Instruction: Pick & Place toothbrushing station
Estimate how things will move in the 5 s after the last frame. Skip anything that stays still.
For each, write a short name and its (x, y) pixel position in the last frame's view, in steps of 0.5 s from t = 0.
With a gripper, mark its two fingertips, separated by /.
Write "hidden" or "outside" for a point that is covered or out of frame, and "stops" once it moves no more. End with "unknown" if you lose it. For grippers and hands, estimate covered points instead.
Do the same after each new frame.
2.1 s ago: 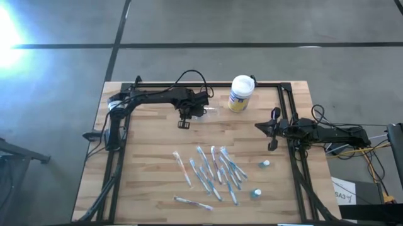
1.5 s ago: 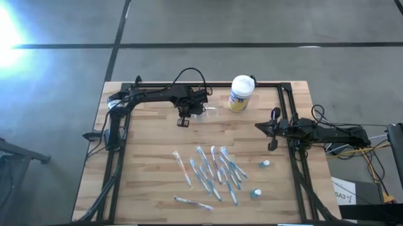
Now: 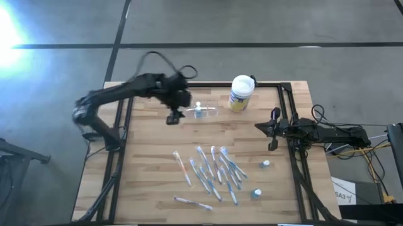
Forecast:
robot's left gripper: (186, 106)/(185, 115) (169, 112)/(169, 113) (165, 123)/(165, 123) stops
robot's right gripper: (254, 125)/(254, 125) (254, 125)/(254, 125) (257, 122)/(257, 122) (256, 121)/(256, 120) (259, 123)/(259, 122) (261, 144)/(264, 136) (259, 160)/(261, 151) (262, 165)/(266, 157) (265, 167)/(268, 159) stops

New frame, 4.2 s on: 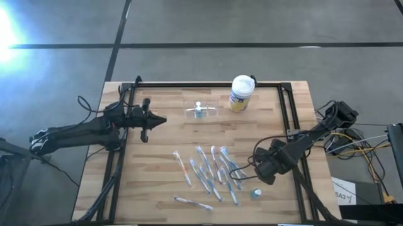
small blue mouthwash bottle: hidden hidden hidden hidden (231, 127) (210, 94) hidden hidden hidden hidden hidden
robot's right gripper: (265, 167)/(269, 159) (265, 167)/(268, 159) (266, 166)/(268, 160) (260, 165)/(261, 161) (234, 127)/(235, 123) (214, 100)/(216, 97) (204, 98)/(206, 96) (204, 95)/(206, 93) (205, 100)/(207, 97) stops

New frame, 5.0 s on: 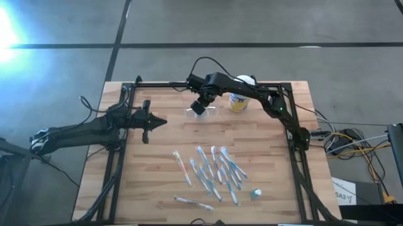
robot's left gripper: (166, 121)/(166, 121) (166, 121)/(166, 121) (166, 121)/(166, 121) (166, 120)/(166, 120) (166, 117)/(166, 118) (166, 119)/(166, 119) (171, 122)/(170, 124) (176, 121)/(176, 121) (169, 123)/(169, 124) (163, 125)/(163, 126) (161, 127)/(161, 128)
robot's right gripper: (204, 102)/(206, 100) (205, 104)/(207, 102) (203, 105)/(205, 103) (200, 107)/(205, 101) (206, 102)/(210, 94) (219, 110)/(219, 104) (242, 124)/(242, 124) (261, 124)/(261, 123) (261, 123)/(260, 123) (262, 122)/(262, 122) (261, 137)/(261, 137)

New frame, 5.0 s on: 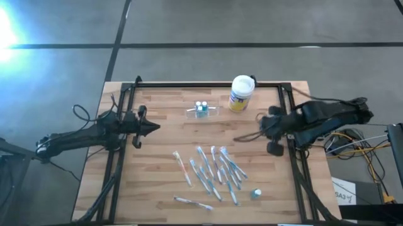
small blue mouthwash bottle: (256, 193) (256, 193) hidden hidden hidden hidden hidden hidden (223, 117) (212, 114) (206, 110)
robot's right gripper: (261, 137)/(261, 137) (257, 167)/(257, 164) (258, 195)/(258, 184) (258, 200)/(258, 188) (258, 200)/(258, 188) (258, 197)/(259, 187) (258, 194)/(258, 190) (253, 180)/(253, 176) (232, 124)/(232, 121) (214, 113)/(213, 109) (208, 104)/(208, 101)

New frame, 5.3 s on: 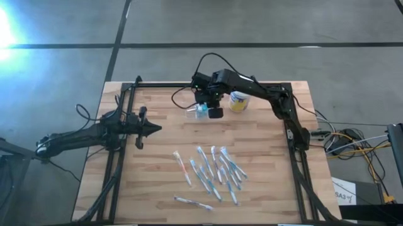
robot's right gripper: (209, 105)/(209, 102) (208, 106)/(208, 103) (209, 105)/(208, 102) (208, 109)/(207, 106) (208, 110)/(206, 105) (210, 110)/(208, 103) (212, 114)/(210, 107) (215, 113)/(214, 107) (215, 112)/(215, 111) (215, 115)/(215, 115) (217, 116)/(217, 116)

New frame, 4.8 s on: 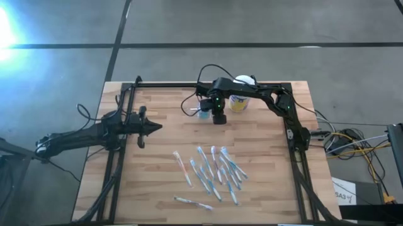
wrapped blue toothbrush: (234, 163) (234, 163) (234, 163) (234, 163) (234, 163) (234, 163) (234, 163) (235, 162) (236, 162) (238, 158) (239, 156)
robot's right gripper: (216, 115)/(216, 115) (217, 116)/(217, 116) (219, 116)/(219, 111) (219, 120)/(219, 117) (235, 144)/(235, 144) (233, 159)/(234, 156) (227, 163)/(231, 155) (232, 162)/(235, 157) (233, 164)/(235, 158) (237, 163)/(239, 161) (233, 151)/(234, 151)

